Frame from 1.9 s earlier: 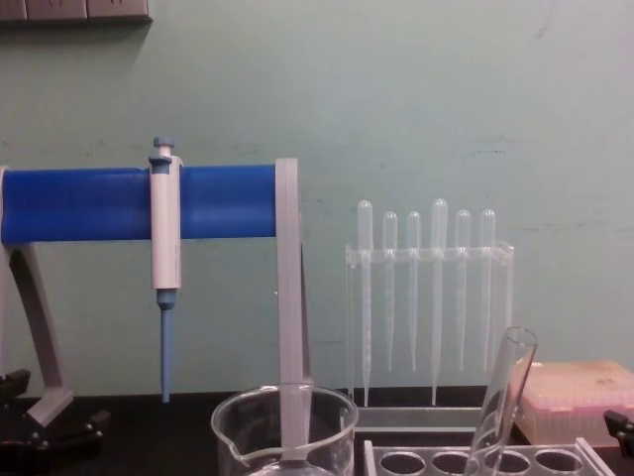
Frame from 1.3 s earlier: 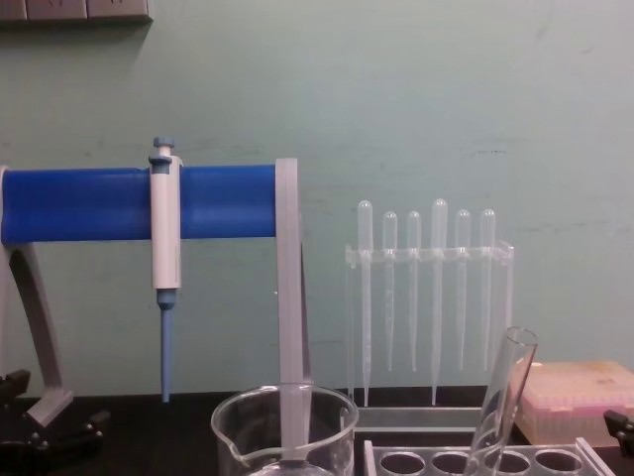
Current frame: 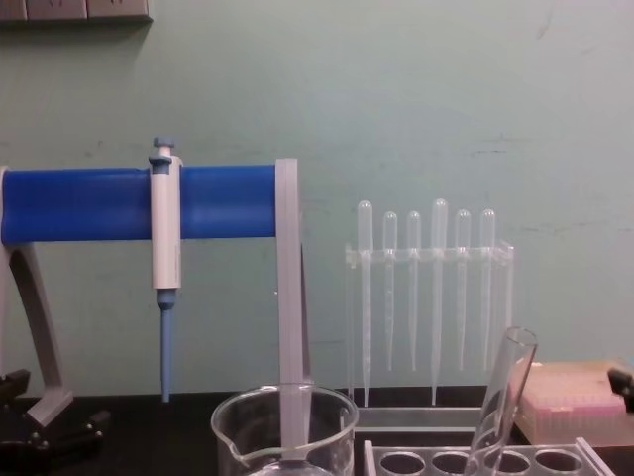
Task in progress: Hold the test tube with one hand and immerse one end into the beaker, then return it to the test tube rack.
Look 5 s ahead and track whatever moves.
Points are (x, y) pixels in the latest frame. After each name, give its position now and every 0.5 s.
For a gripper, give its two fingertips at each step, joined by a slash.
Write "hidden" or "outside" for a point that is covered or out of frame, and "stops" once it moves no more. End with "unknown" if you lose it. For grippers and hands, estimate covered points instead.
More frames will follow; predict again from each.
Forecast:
glass test tube: (486, 450) (486, 450) (486, 450) (486, 450) (486, 450) (486, 450) (488, 449) (489, 437) (488, 410) (488, 382) (485, 315)
robot's right gripper: (618, 385)/outside (619, 346)/outside (591, 388)/(620, 337) (532, 404)/(546, 348) (496, 413)/(508, 356) (460, 414)/(476, 359) (461, 406)/(475, 362) (468, 391)/(474, 373) (471, 388)/(475, 375) (464, 335)/(467, 323) (456, 242)/(459, 234)

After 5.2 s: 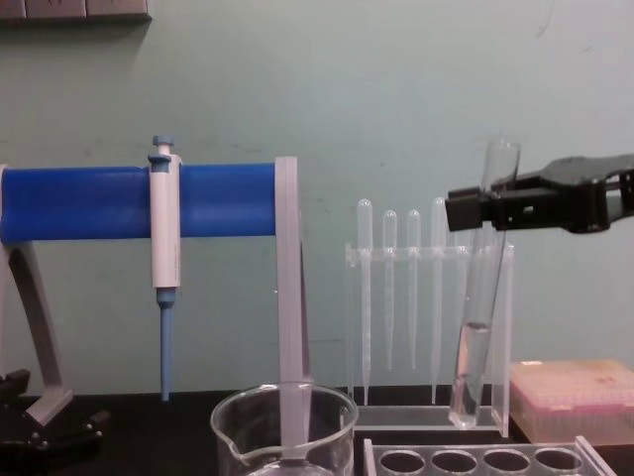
glass test tube: (483, 285) (482, 279) (481, 273) stops
robot's right gripper: (456, 220)/(458, 212) (450, 200)/(451, 193) stops

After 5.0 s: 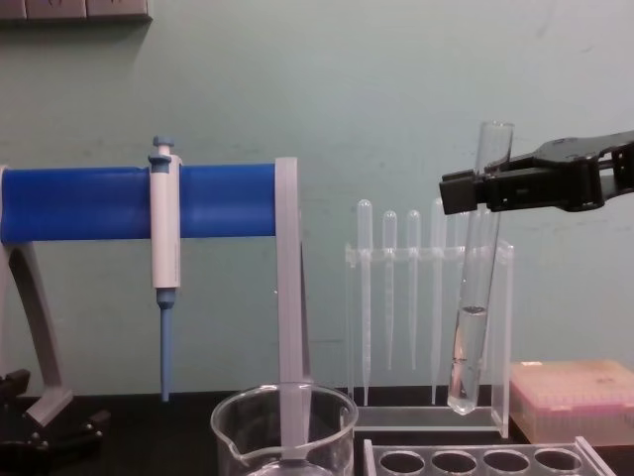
glass test tube: (479, 268) (479, 268) (479, 268) (479, 268) (464, 244) (412, 215) (336, 233) (304, 289) (299, 341) (296, 372) (294, 399)
robot's right gripper: (451, 201)/(452, 194) (451, 201)/(452, 194) (451, 201)/(452, 194) (451, 201)/(452, 194) (450, 200)/(452, 193) (376, 110)/(379, 107) (302, 151)/(306, 147) (276, 215)/(281, 210) (265, 281)/(270, 272) (259, 321)/(265, 311) (257, 356)/(263, 344)

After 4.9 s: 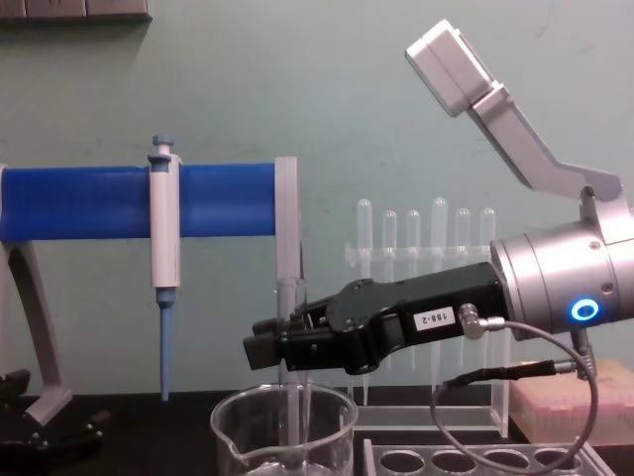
glass test tube: (293, 397) (295, 409) stops
robot's right gripper: (256, 353)/(262, 341) (260, 367)/(266, 354) stops

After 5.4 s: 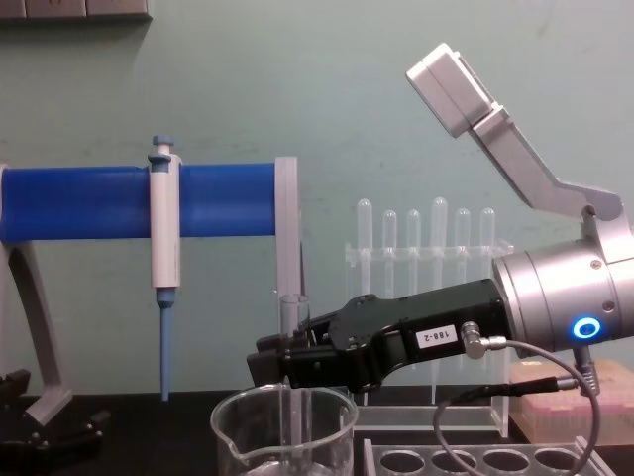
glass test tube: (295, 411) (295, 411) (295, 411) (295, 411) (295, 411) (295, 411) (295, 405) (297, 377) (297, 316) (313, 223) (400, 230)
robot's right gripper: (259, 370)/(266, 357) (259, 370)/(266, 357) (259, 370)/(266, 357) (259, 370)/(266, 357) (259, 370)/(266, 357) (259, 370)/(266, 357) (259, 370)/(266, 357) (259, 365)/(265, 352) (261, 260)/(268, 249) (272, 157)/(279, 147) (359, 139)/(364, 129)

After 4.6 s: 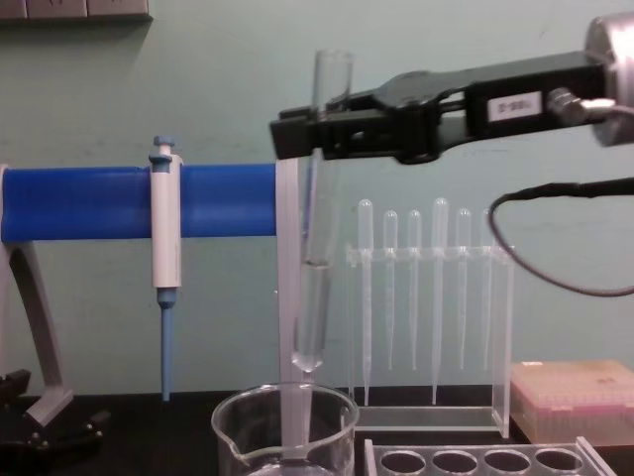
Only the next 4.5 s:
glass test tube: (321, 211) (420, 235) (485, 287) (495, 343) (491, 384) (487, 415) (484, 435) (486, 447) (484, 450) (483, 452)
robot's right gripper: (282, 146)/(289, 136) (382, 148)/(387, 137) (453, 224)/(456, 209) (462, 280)/(466, 265) (462, 318)/(465, 302) (454, 362)/(457, 344) (454, 386)/(458, 367) (461, 398)/(466, 379) (452, 402)/(463, 359) (484, 241)/(531, 182)

